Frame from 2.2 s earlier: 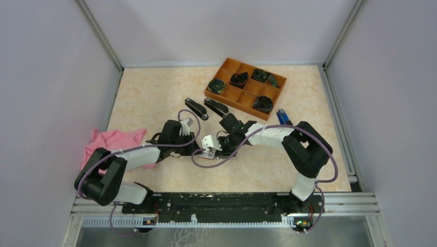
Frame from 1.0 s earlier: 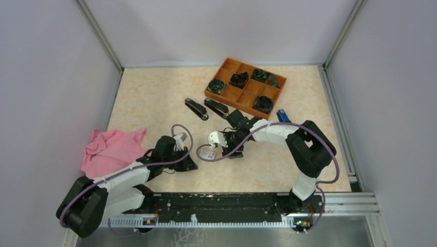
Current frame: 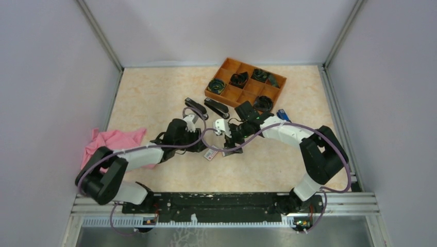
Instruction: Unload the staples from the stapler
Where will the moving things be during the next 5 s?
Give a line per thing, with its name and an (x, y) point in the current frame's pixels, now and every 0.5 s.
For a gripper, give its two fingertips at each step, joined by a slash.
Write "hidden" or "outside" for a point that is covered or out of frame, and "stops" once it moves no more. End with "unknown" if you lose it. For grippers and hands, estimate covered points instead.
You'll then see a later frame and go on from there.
robot's left gripper: (202, 145)/(208, 146) (199, 150)/(211, 159) (202, 151)/(212, 159) (206, 152)/(212, 157) (201, 147)/(213, 156) (210, 167)/(213, 168) (213, 166)/(217, 167) (203, 152)/(206, 152) (195, 148)/(208, 152) (201, 147)/(211, 159) (205, 149)/(212, 165)
robot's right gripper: (227, 153)/(225, 139) (227, 153)/(225, 139) (229, 150)/(227, 135) (229, 149)/(227, 135) (229, 149)/(227, 135) (229, 147)/(228, 133) (229, 147)/(228, 133) (229, 147)/(228, 133) (237, 162)/(231, 142) (235, 158)/(229, 141) (236, 157)/(231, 140)

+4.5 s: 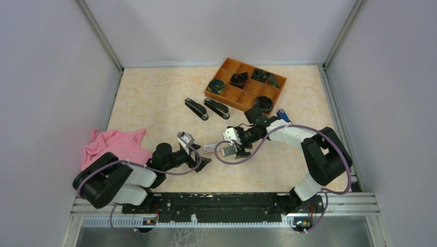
white and red staple box sleeve: (211, 148) (212, 148) (213, 148) (213, 147) (213, 147) (213, 147) (212, 149) (213, 156) (214, 162) stops
robot's left gripper: (201, 147)/(211, 159) (205, 149)/(212, 165) (204, 145)/(210, 158) (208, 138)/(212, 151) (210, 138)/(213, 151) (212, 139)/(215, 152) (214, 144)/(216, 154) (216, 154)/(218, 162) (212, 155)/(215, 165) (211, 151)/(215, 161) (204, 152)/(210, 158)

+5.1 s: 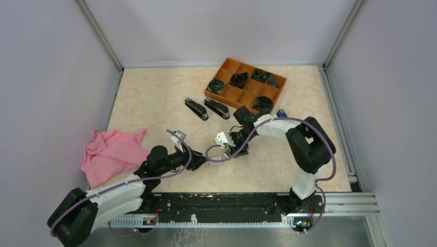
robot's left gripper: (203, 154)/(208, 158) (199, 165)/(205, 164) (201, 167)/(204, 166) (202, 165)/(205, 165) stops

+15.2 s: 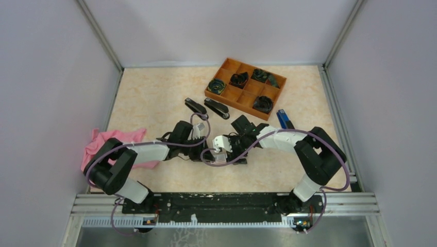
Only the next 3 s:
robot's left gripper: (210, 160)/(214, 159) (210, 160)/(213, 160) (210, 160)/(213, 160) (211, 160)/(213, 160) (213, 160)/(215, 160) (213, 160)/(216, 159) (201, 155)/(207, 155)

